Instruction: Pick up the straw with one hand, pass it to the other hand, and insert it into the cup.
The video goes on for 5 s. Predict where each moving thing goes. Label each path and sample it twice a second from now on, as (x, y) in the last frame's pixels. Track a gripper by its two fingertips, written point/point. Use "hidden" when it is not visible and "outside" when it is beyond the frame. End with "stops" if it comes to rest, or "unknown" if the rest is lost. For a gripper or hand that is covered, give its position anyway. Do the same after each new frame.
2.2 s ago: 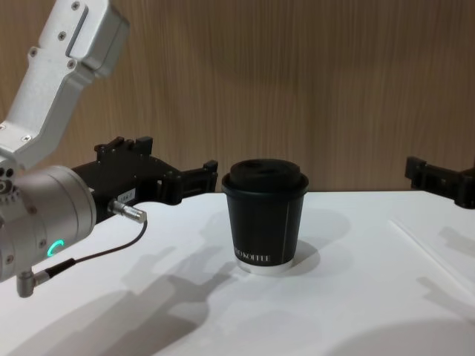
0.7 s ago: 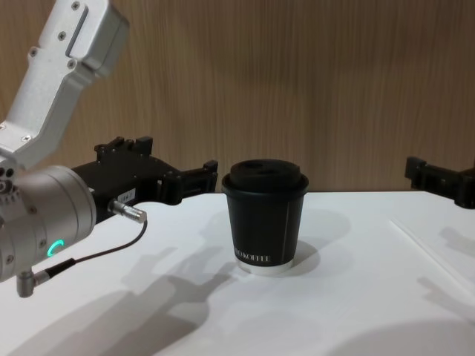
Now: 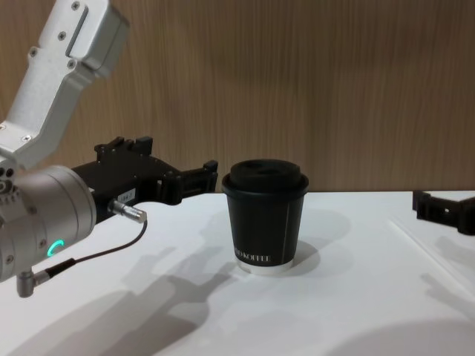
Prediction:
white straw: (435, 257) (435, 257) (435, 257) (435, 257) (435, 257) (435, 257) (430, 254) (424, 236) (416, 169) (391, 90) (366, 11)
right gripper: (416, 202)/(474, 200) (428, 249)/(474, 246) (434, 264)/(474, 258) (440, 279)/(474, 269) (454, 284)/(474, 275) (467, 288)/(474, 280) (470, 284)/(474, 278) (470, 266)/(474, 261) (464, 204)/(469, 199) (435, 126)/(441, 121) (405, 49)/(413, 42)

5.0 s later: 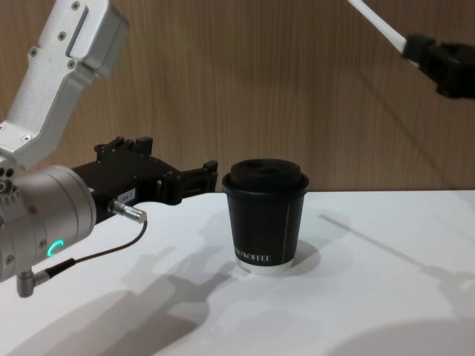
white straw: (366, 11) (352, 19) (323, 4) (315, 1) hidden hidden hidden hidden hidden hidden hidden
left gripper: (214, 174)/(148, 145) (214, 174)/(148, 145) (215, 165)/(150, 141) (208, 111)/(145, 103) (205, 64)/(139, 70) (204, 19)/(134, 39) outside outside outside outside outside
right gripper: (405, 49)/(413, 42) (336, 2)/(344, 0) (318, 0)/(325, 0) outside outside outside outside outside outside outside outside

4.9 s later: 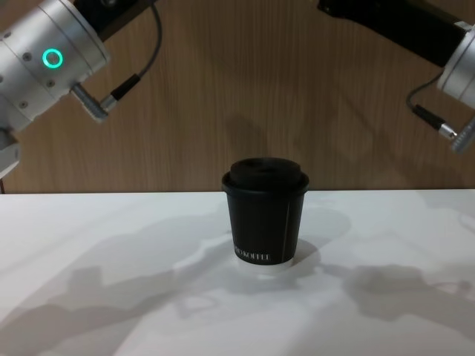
white straw: hidden hidden hidden hidden hidden (297, 3) (281, 7) (254, 13) (240, 17) (235, 23) (235, 36)
left gripper: outside outside outside outside outside outside outside outside (252, 3)/(243, 4) (254, 10)/(245, 12) (256, 30)/(247, 31)

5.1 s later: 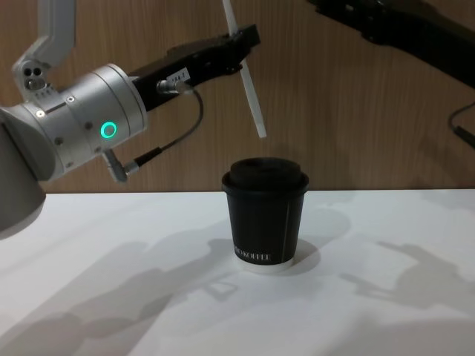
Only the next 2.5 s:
white straw: (235, 39) (235, 51) (236, 61) (238, 73) (247, 105) (249, 135)
left gripper: (256, 34)/(247, 36) (255, 50)/(246, 52) (257, 64)/(248, 66) (259, 79)/(250, 80) (268, 92)/(255, 93) (271, 96)/(239, 95)

